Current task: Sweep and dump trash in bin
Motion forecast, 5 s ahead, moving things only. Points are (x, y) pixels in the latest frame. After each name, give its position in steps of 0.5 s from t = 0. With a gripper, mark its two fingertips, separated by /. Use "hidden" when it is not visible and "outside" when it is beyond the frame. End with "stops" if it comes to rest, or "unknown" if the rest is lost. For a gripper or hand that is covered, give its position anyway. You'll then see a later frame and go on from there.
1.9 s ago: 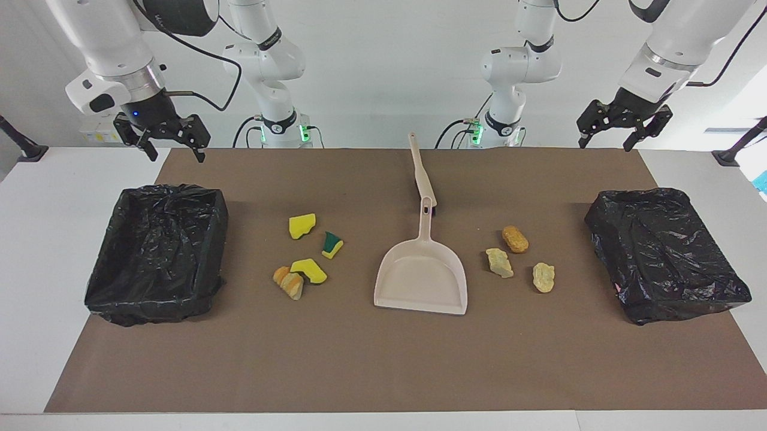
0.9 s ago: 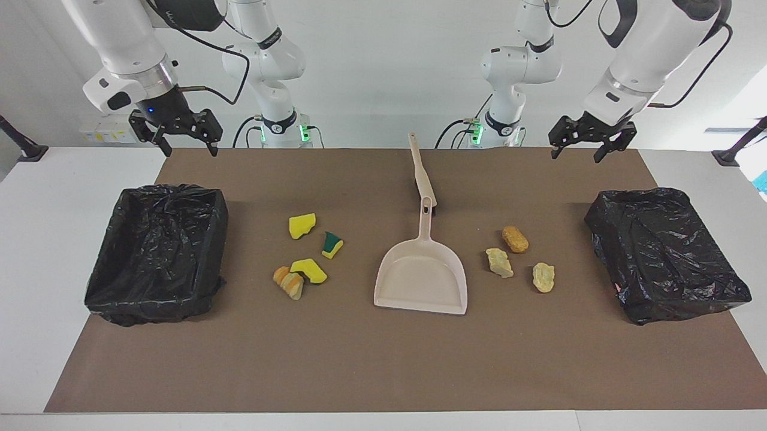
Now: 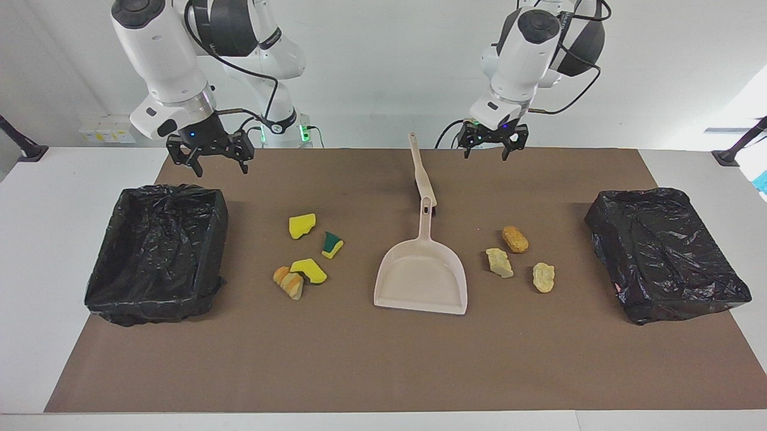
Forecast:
beige hand brush: (423, 178) (423, 178) (423, 178) (423, 178) (423, 178) (423, 178) (422, 178) (429, 182) (486, 184) (551, 218) (567, 236)
robot's left gripper: (451, 154)/(485, 155) (418, 155)/(448, 156) (402, 153)/(430, 155) (403, 156)/(428, 157) (408, 158)/(422, 158) (408, 158)/(423, 158) (413, 160)/(421, 160) (432, 159)/(440, 159) (479, 153)/(488, 154) (547, 184)/(556, 186) (572, 226)/(582, 227)
robot's right gripper: (215, 182)/(256, 178) (272, 211)/(311, 208) (281, 219)/(319, 216) (281, 219)/(319, 216) (281, 219)/(319, 216) (281, 219)/(319, 216) (281, 219)/(319, 216) (295, 215)/(333, 214) (336, 205)/(373, 208) (399, 200)/(433, 203) (412, 217)/(443, 219)

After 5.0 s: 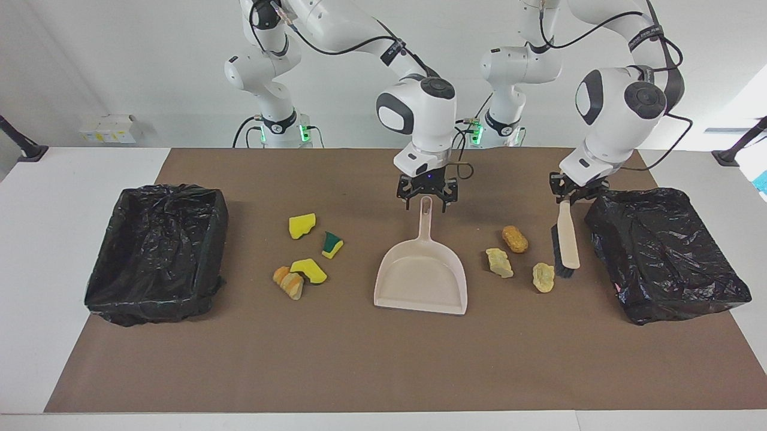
beige dustpan: (421, 271) (421, 271) (424, 272) (397, 273) (401, 265) (402, 259) (405, 252) (409, 244) (410, 239) stops
beige hand brush: (566, 235) (583, 262) (587, 266) (567, 256) (548, 249) (541, 242) (541, 237) (523, 236) (476, 230) (485, 211) (506, 200)
golden-brown nugget: (515, 238) (515, 238) (515, 238) (515, 238) (515, 238) (507, 237) (500, 235) (491, 232) (484, 228) stops
pale bread chunk: (499, 262) (499, 262) (499, 262) (499, 262) (499, 262) (490, 259) (484, 256) (480, 254) (458, 247) (441, 237) (437, 232)
pale oval bread chunk: (543, 277) (543, 277) (543, 277) (543, 277) (535, 277) (524, 273) (514, 270) (497, 270) (463, 264) (443, 257) (439, 254)
robot's left gripper: (571, 224)/(581, 226) (577, 230)/(588, 231) (579, 234)/(589, 235) (558, 230)/(567, 230) (523, 218)/(532, 218) (506, 213)/(514, 213) (534, 210)/(543, 209) (501, 214)/(509, 214) (456, 201)/(464, 203) (462, 175)/(471, 176) (503, 175)/(511, 173)
robot's right gripper: (412, 217)/(443, 219) (417, 221)/(434, 222) (410, 221)/(421, 220) (361, 227)/(371, 222) (355, 231)/(360, 222) (349, 238)/(351, 229) (360, 244)/(359, 235) stops

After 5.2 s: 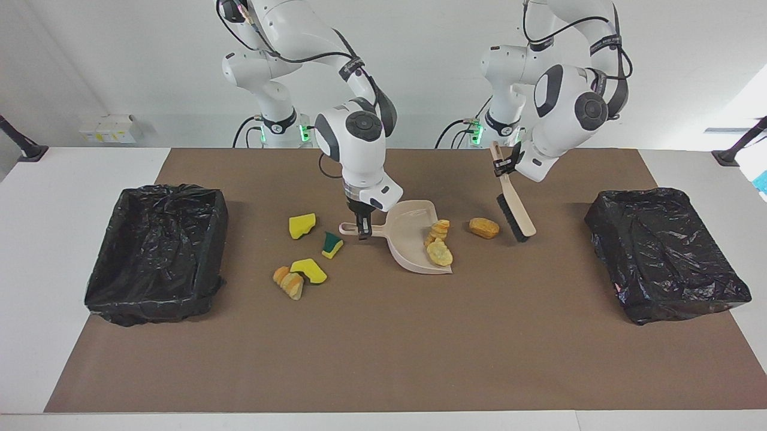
beige hand brush: (512, 199) (489, 203) (447, 202) (455, 202) (478, 208) (500, 224) (473, 221) (450, 208) (456, 204) (481, 212) (474, 226)
golden-brown nugget: (483, 227) (475, 227) (435, 226) (433, 227) (431, 227) (429, 227) (429, 227) (421, 222) (422, 230) stops
pale bread chunk: (437, 231) (437, 230) (417, 220) (415, 220) stops
pale oval bread chunk: (439, 253) (440, 251) (441, 250) (447, 248) (455, 244) (452, 244) (450, 244) (432, 237) (441, 251) (444, 255) (449, 253)
robot's left gripper: (497, 175)/(504, 173) (457, 180)/(465, 180) (435, 176)/(443, 177) (456, 172)/(465, 172) (502, 182)/(510, 182) (508, 198)/(517, 198) (447, 186)/(455, 187) (439, 176)/(448, 177) (455, 170)/(464, 171) (474, 185)/(483, 186) (467, 197)/(476, 198)

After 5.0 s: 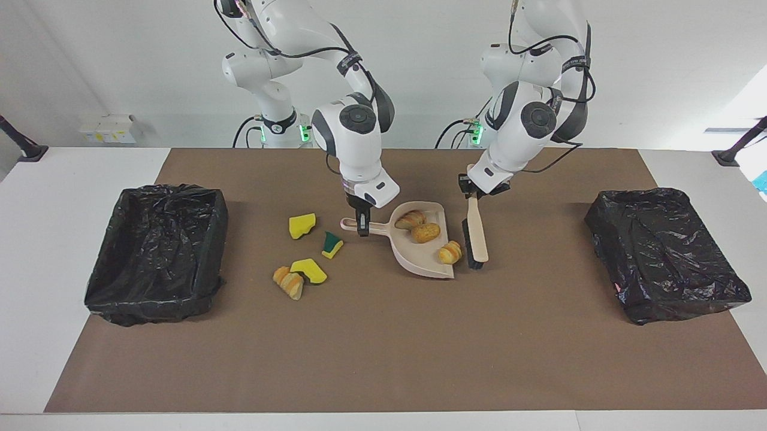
beige dustpan: (413, 238) (407, 244) (397, 246) (393, 243) (373, 233) (349, 224) (312, 221) (238, 218) (184, 220) (109, 222) (105, 213)
beige hand brush: (475, 226) (460, 219) (451, 211) (448, 207) (454, 198) (455, 191) (440, 191) (427, 192) (424, 190) stops
golden-brown nugget: (424, 232) (420, 238) (409, 240) (405, 235) (386, 225) (363, 216) (326, 214) (252, 212) (200, 216) (128, 223) (160, 231)
pale bread chunk: (409, 220) (406, 224) (394, 227) (391, 224) (372, 214) (349, 205) (314, 201) (245, 198) (196, 201) (129, 206) (169, 212)
pale oval bread chunk: (449, 253) (445, 257) (433, 257) (431, 252) (413, 239) (392, 229) (355, 228) (279, 226) (241, 234) (192, 247) (186, 249)
robot's left gripper: (467, 197)/(476, 198) (451, 190)/(459, 191) (446, 181)/(455, 183) (451, 173)/(460, 175) (468, 161)/(477, 161) (440, 165)/(448, 165) (418, 167)/(426, 166) (413, 168)/(428, 168) (411, 171)/(440, 170) (457, 192)/(486, 188) (515, 198)/(545, 198)
robot's right gripper: (364, 236)/(364, 227) (352, 246)/(352, 237) (343, 248)/(344, 239) (337, 251)/(339, 241) (319, 257)/(320, 248) (272, 235)/(274, 224) (195, 228)/(199, 217) (120, 211)/(126, 201) (38, 198)/(47, 189) (23, 203)/(31, 192) (25, 188)/(32, 176)

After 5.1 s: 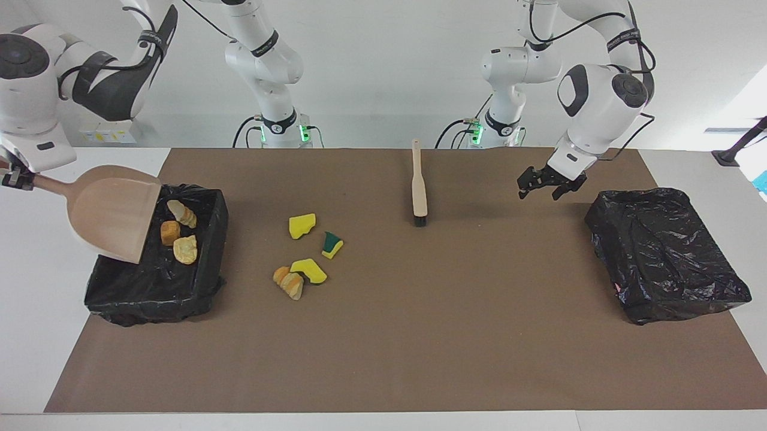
beige dustpan: (105, 211) (131, 216) (191, 228) (267, 239) (346, 254) (385, 265) (417, 285) (427, 300) stops
robot's left gripper: (523, 197)/(554, 198) (553, 167)/(589, 168) (578, 167)/(617, 167) (576, 168)/(615, 169) (575, 167)/(615, 169) (575, 167)/(614, 169) (575, 168)/(614, 169) (575, 168)/(614, 169) (572, 190)/(613, 193) (509, 228)/(548, 232) (430, 249)/(466, 254)
robot's right gripper: (25, 187)/(30, 175) (34, 174)/(41, 163) (123, 193)/(133, 184) (240, 187)/(252, 181) (338, 203)/(350, 200) (407, 220)/(418, 219) (420, 246)/(433, 246) (411, 233)/(446, 233) (400, 185)/(434, 186) (400, 158)/(430, 159) (405, 161)/(427, 161)

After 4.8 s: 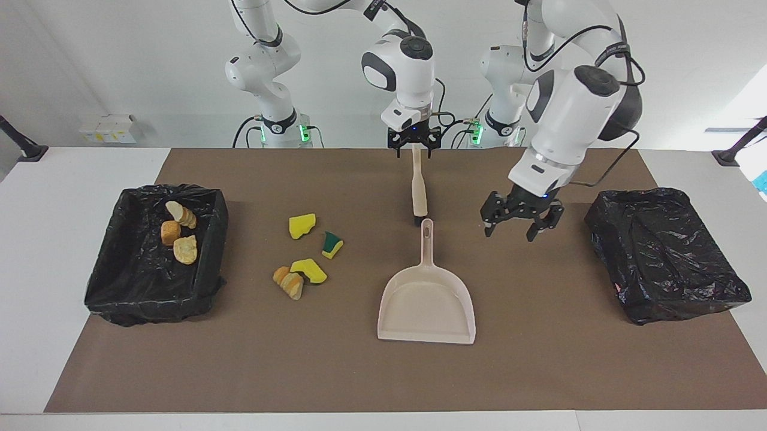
beige dustpan: (427, 300) (427, 300) (427, 300) (425, 300) (424, 300) (443, 294) (465, 276) (467, 259) (461, 250) (453, 243) (451, 242)
beige hand brush: (418, 187) (418, 187) (418, 187) (415, 186) (399, 184) (345, 197) (286, 219) (270, 243) (294, 250) (353, 232) (319, 223)
striped croissant piece: (289, 283) (289, 283) (289, 283) (289, 283) (289, 283) (289, 283) (289, 283) (290, 283) (313, 277) (372, 263) (384, 260)
yellow sponge piece: (309, 271) (309, 271) (309, 271) (309, 271) (309, 271) (309, 271) (309, 271) (309, 271) (329, 265) (386, 251) (398, 248)
green and yellow sponge piece: (332, 245) (332, 245) (332, 245) (332, 245) (332, 245) (332, 245) (332, 245) (332, 245) (343, 242) (374, 233) (377, 233)
robot's left gripper: (460, 242)/(498, 246) (414, 245)/(448, 251) (413, 242)/(446, 248) (420, 245)/(439, 248) (426, 246)/(437, 248) (463, 248)/(475, 252) (507, 219)/(517, 227) (505, 216)/(513, 225) (499, 210)/(506, 219) stops
robot's right gripper: (404, 158)/(429, 158) (406, 162)/(425, 162) (407, 164)/(425, 164) (413, 164)/(420, 164) (388, 157)/(396, 158) (334, 168)/(343, 168) (267, 197)/(277, 197) (269, 227)/(278, 226) (316, 215)/(324, 213) (362, 202)/(371, 201) (311, 189)/(320, 189)

